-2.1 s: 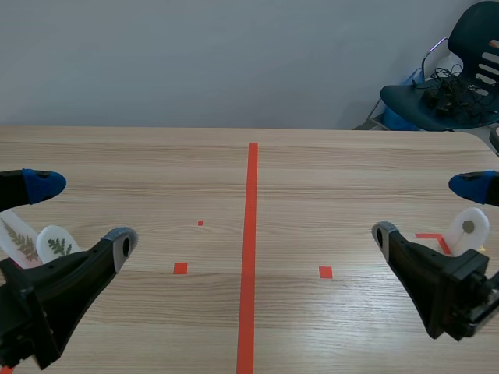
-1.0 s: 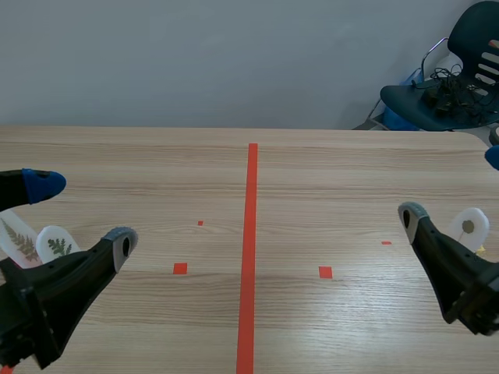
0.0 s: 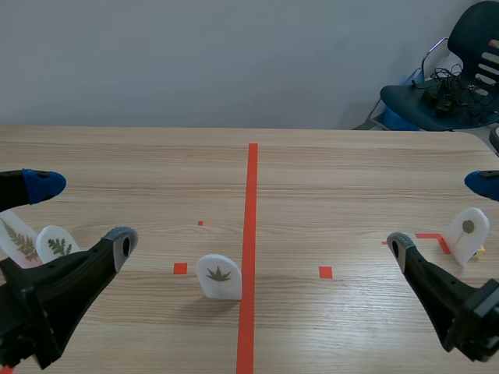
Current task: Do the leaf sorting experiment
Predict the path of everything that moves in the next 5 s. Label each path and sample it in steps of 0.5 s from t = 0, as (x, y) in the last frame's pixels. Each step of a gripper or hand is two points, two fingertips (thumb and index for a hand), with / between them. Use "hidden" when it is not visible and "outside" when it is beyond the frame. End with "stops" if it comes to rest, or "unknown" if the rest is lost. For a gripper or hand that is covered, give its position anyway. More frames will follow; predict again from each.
white card with maple leaf: (219, 277) (219, 277) (219, 277) (219, 279) (232, 258) (342, 237) (444, 235) (446, 246) (448, 252) stops
robot's right gripper: (399, 241)/(467, 186) (380, 261)/(431, 210) (284, 284)/(326, 234) (188, 312)/(234, 259) (222, 283)/(226, 278) (368, 229)/(373, 226) (437, 234)/(443, 234) (449, 246)/(457, 247) (449, 209)/outside (378, 166)/(442, 125) (345, 202)/(407, 146)

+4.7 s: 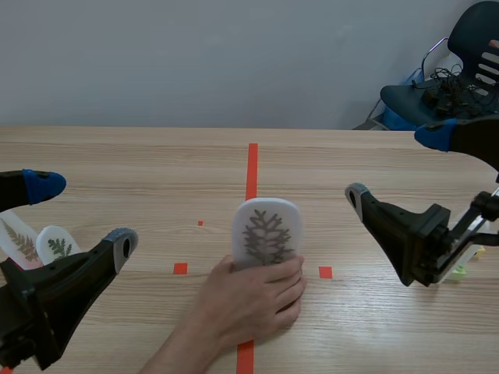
large white card with branching leaf: (267, 237) (269, 236) (269, 236) (270, 238) (258, 243) (179, 239) (101, 235) (39, 233) (41, 240) stops
white card with ginkgo leaf: hidden hidden hidden hidden hidden hidden hidden hidden (201, 267) (214, 263) (231, 256)
tall white card with fern frond: (19, 241) (19, 241) (19, 241) (19, 241) (19, 241) hidden hidden hidden (2, 246) hidden hidden
human hand: (230, 257)/(302, 259) outside outside outside outside outside outside outside (165, 257)/(244, 247) outside outside
robot's left gripper: (67, 186)/(129, 230) (89, 207)/(148, 259) (173, 251)/(219, 293) (237, 229)/(283, 264) (266, 245)/(268, 246) (168, 221)/(169, 222) (50, 247)/(52, 247) (32, 235)/(40, 234) outside/(37, 157) (38, 98)/(102, 143) (46, 144)/(105, 186)
robot's right gripper: (354, 191)/(415, 138) (346, 203)/(408, 147) (347, 205)/(408, 150) (347, 208)/(408, 153) stops

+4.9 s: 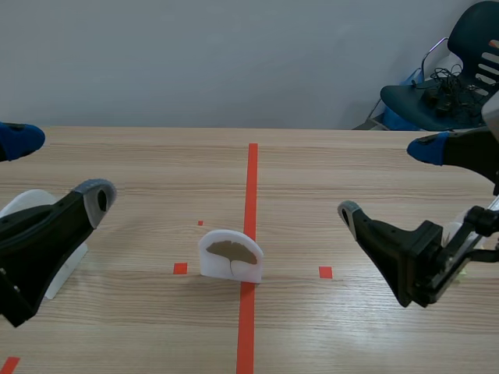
white card with maple leaf: (448, 252) (448, 252) (448, 252) (448, 252) hidden hidden (476, 250) stops
white card with ginkgo leaf: (231, 256) (231, 256) (231, 256) (228, 260) (274, 221) (358, 212) (446, 244) (458, 257) (451, 264) stops
white card with round leaf: (466, 236) (466, 236) (466, 236) (466, 236) (466, 236) (470, 236) (477, 237) stops
robot's right gripper: (347, 208)/(408, 153) (336, 215)/(395, 160) (246, 270)/(295, 227) (217, 272)/(239, 254) (251, 230)/(256, 226) (414, 227)/(419, 225) (452, 247)/(458, 247) (450, 251)/(474, 250) (468, 138)/outside (424, 146)/(493, 104) (318, 244)/(371, 195)

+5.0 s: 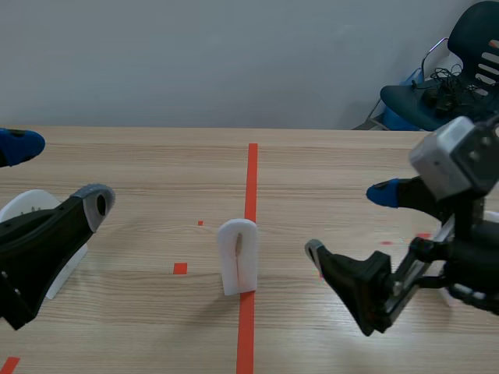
tall white card with narrow leaf: (238, 256) (243, 253) (249, 249) (319, 244) (432, 237) (433, 250) (430, 256) stops
small white card with lobed leaf: hidden hidden hidden hidden hidden hidden (207, 281) (244, 248) stops
human hand: outside outside outside outside outside outside (181, 275)/(249, 273) (217, 252)/(280, 259) outside outside outside
robot's right gripper: (318, 244)/(371, 195) (210, 286)/(256, 243) (228, 281)/(232, 277) (277, 207)/(281, 204) (408, 242)/(413, 241) (409, 251)/(426, 249) (422, 139)/(470, 128) (382, 174)/(451, 135) (319, 205)/(391, 168) (212, 256)/(274, 226) (210, 254)/(262, 232)

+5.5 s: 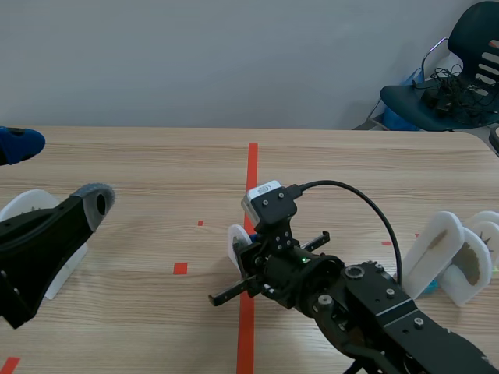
small white card with lobed leaf: (242, 249) (308, 182) hidden hidden hidden hidden (495, 312) stops
human hand: outside outside outside outside outside outside outside outside (181, 286)/(230, 283) (140, 339)/(185, 327) outside
robot's left gripper: (46, 143)/(105, 186) (46, 143)/(105, 186) (46, 143)/(105, 186) (46, 144)/(105, 186) (46, 143)/(105, 186) (46, 143)/(105, 186) (46, 143)/(105, 186) (46, 143)/(105, 186) (46, 143)/(105, 186) (60, 160)/(118, 204) (154, 229)/(196, 268)
robot's right gripper: (236, 244)/(241, 242) (266, 138)/(272, 135) outside outside outside outside (486, 270)/outside outside (426, 151)/(495, 108) (412, 151)/(480, 108) (412, 151)/(480, 108)

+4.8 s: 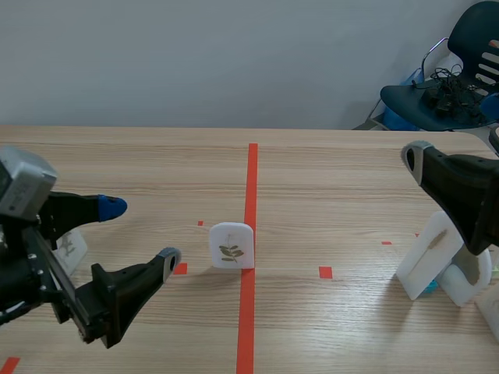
large white card with branching leaf: (42, 243) (42, 243) (42, 243) (42, 243) (42, 243) (25, 242) (21, 242) stops
small white card with leafy sprig: (232, 245) (232, 245) (232, 245) (229, 242) (109, 245) (75, 249) (69, 250) stops
white card with triangular fern leaf: hidden hidden hidden hidden hidden hidden hidden hidden (196, 292) (210, 282) (224, 272)
robot's left gripper: (129, 210)/(176, 250) (191, 227)/(231, 265) (231, 233)/(246, 246) (232, 234)/(233, 235) (109, 232)/(111, 232) (70, 235)/(71, 235) (55, 238)/(74, 238) (16, 165)/(54, 173) (75, 151)/(139, 201) (74, 158)/(137, 206) (101, 260)/(149, 292)

